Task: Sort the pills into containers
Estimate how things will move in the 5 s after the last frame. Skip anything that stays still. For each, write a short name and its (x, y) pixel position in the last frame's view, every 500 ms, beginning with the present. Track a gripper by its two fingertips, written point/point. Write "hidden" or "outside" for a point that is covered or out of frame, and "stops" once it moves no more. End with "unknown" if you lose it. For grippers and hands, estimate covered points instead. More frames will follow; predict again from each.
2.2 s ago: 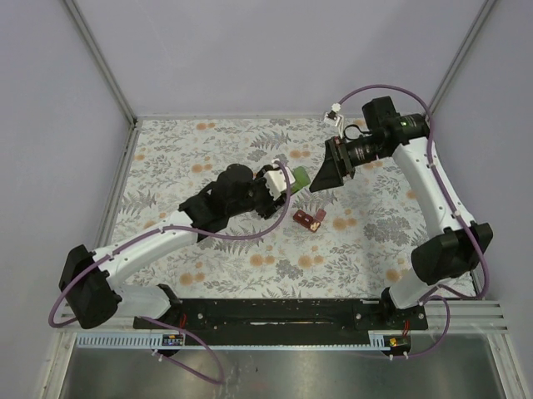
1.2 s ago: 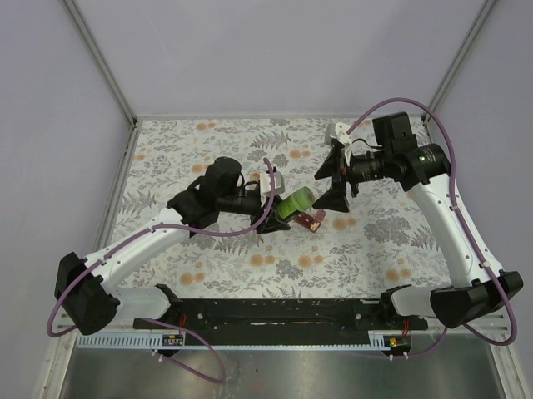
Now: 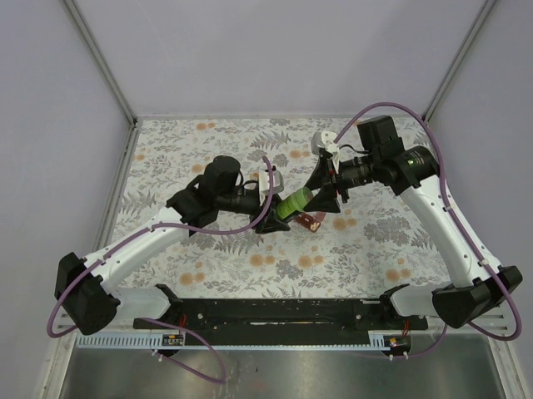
green pill bottle: (293, 205) (294, 205) (294, 206) (293, 206) (292, 205) (291, 204) (288, 199) hidden hidden (278, 179) hidden
robot's left gripper: (289, 211)/(291, 227) (288, 211)/(289, 228) (286, 213)/(288, 229) (286, 213)/(288, 229) (286, 213)/(288, 229) (284, 213)/(287, 229) (275, 204)/(281, 220) (265, 195)/(273, 211) (255, 193)/(264, 208) (249, 189)/(258, 204) (262, 177)/(273, 192)
robot's right gripper: (304, 209)/(303, 190) (306, 209)/(305, 192) (306, 212)/(305, 196) (304, 209)/(304, 193) (303, 210)/(303, 195) (299, 210)/(300, 197) (291, 202)/(295, 193) (282, 194)/(289, 188) (275, 190)/(282, 190) (271, 187)/(277, 190) (265, 193)/(274, 199)

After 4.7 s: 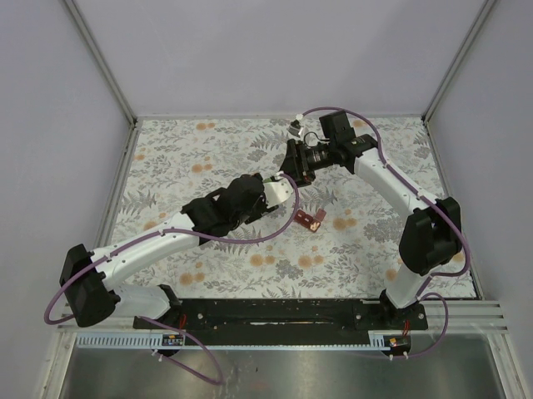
green pill bottle: (278, 179) hidden (285, 173) (288, 182) (292, 204) (293, 211) (292, 210) (292, 210) (286, 201) hidden hidden
robot's left gripper: (249, 189)/(258, 204) (264, 176)/(275, 190) (269, 176)/(280, 191) (275, 186)/(283, 202) (288, 210)/(289, 227) (290, 221)/(289, 236) (290, 222)/(288, 237) (288, 221)/(287, 236) (278, 209)/(282, 223) (262, 198)/(270, 212) (252, 190)/(261, 204)
robot's right gripper: (270, 186)/(277, 190) (267, 191)/(275, 198) (287, 177)/(293, 183) (309, 182)/(318, 176) (314, 214)/(315, 182) (309, 219)/(307, 186) (302, 220)/(299, 192) (300, 218)/(298, 198) (288, 204)/(292, 189) (276, 194)/(283, 185) (269, 188)/(278, 183)

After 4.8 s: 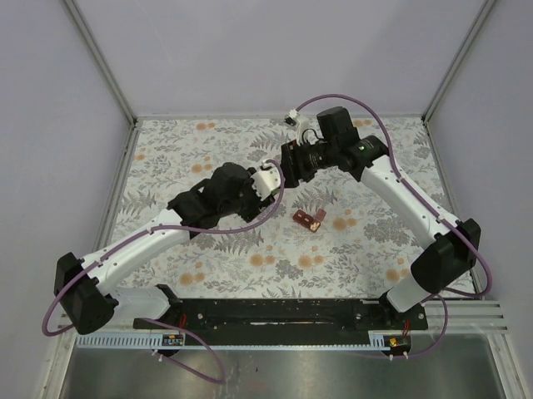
green pill bottle: hidden (275, 179) (275, 177) (279, 173) (280, 170) (288, 193) (292, 210) (292, 210) (291, 210) (290, 206) (284, 197)
robot's left gripper: (254, 191)/(264, 205) (247, 186)/(255, 201) (243, 181)/(252, 195) (262, 172)/(273, 186) (263, 170)/(275, 184) (282, 200)/(285, 217) (289, 217)/(288, 233) (289, 219)/(287, 235) (289, 219)/(287, 235) (288, 216)/(287, 232) (276, 201)/(281, 217)
robot's right gripper: (270, 187)/(279, 182) (267, 188)/(275, 187) (265, 184)/(271, 188) (274, 181)/(280, 190) (307, 165)/(312, 170) (322, 187)/(330, 160) (312, 220)/(311, 187) (304, 217)/(302, 188) (302, 216)/(299, 188) (299, 213)/(298, 195) (288, 200)/(292, 187)

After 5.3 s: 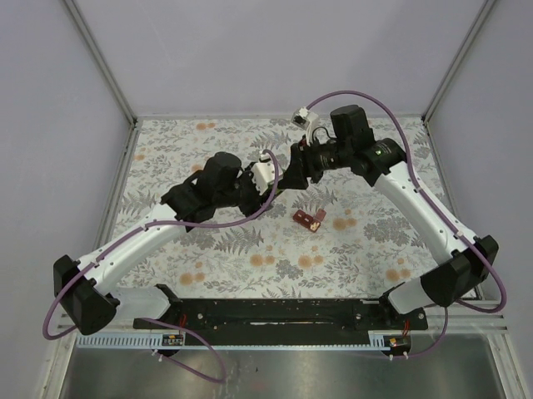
green pill bottle: (278, 185) hidden hidden (277, 169) (284, 187) (291, 206) (289, 203) (287, 199) (285, 196) hidden hidden
robot's left gripper: (264, 190)/(273, 205) (255, 181)/(265, 195) (261, 171)/(273, 186) (265, 172)/(276, 186) (283, 203)/(286, 219) (286, 214)/(286, 230) (286, 214)/(286, 230) (286, 214)/(286, 230) (274, 200)/(280, 216) (254, 185)/(264, 200) (249, 180)/(259, 194)
robot's right gripper: (277, 186)/(285, 178) (271, 177)/(281, 174) (273, 182)/(286, 179) (300, 187)/(317, 176) (309, 200)/(322, 177) (305, 218)/(307, 189) (297, 216)/(296, 188) (296, 212)/(294, 193) (285, 199)/(289, 185) (269, 183)/(277, 178) (266, 178)/(275, 176)

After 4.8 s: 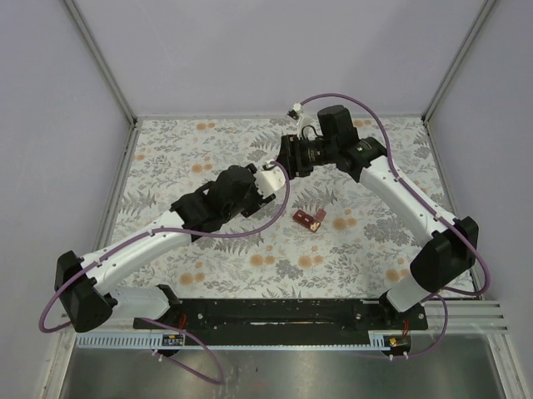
green pill bottle: hidden hidden (277, 165) (285, 189) (291, 209) (290, 209) (285, 196) hidden hidden hidden hidden
robot's left gripper: (248, 182)/(259, 197) (260, 171)/(271, 185) (261, 170)/(272, 184) (284, 204)/(286, 222) (287, 216)/(286, 232) (286, 216)/(286, 232) (278, 201)/(282, 218) (263, 185)/(273, 200) (255, 176)/(266, 189) (258, 174)/(269, 188) (262, 170)/(273, 185)
robot's right gripper: (265, 180)/(274, 177) (267, 183)/(280, 181) (295, 182)/(307, 174) (310, 200)/(313, 169) (301, 218)/(298, 184) (298, 214)/(296, 195) (290, 201)/(292, 186) (276, 182)/(282, 172) (268, 173)/(276, 168) (271, 172)/(280, 166) (270, 178)/(282, 171)

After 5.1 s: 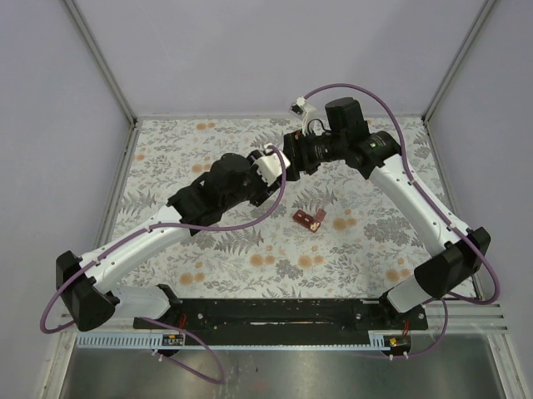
green pill bottle: hidden (279, 173) (280, 175) (281, 174) (290, 170) (298, 166) (304, 163) (299, 167) (293, 171) (295, 175) (296, 175)
robot's left gripper: (262, 171)/(274, 185) (272, 179)/(281, 194) (275, 183)/(284, 198) (276, 184)/(284, 199) (274, 179)/(289, 206) (267, 172)/(283, 199) (260, 168)/(278, 194) stops
robot's right gripper: (270, 178)/(282, 171) (274, 183)/(284, 171) (275, 185)/(284, 171) (274, 182)/(281, 172) (280, 182)/(289, 172) (304, 161)/(318, 153) (300, 160)/(313, 153) (289, 160)/(299, 150) (289, 169)/(297, 158) (290, 175)/(298, 165) (291, 176)/(298, 165)

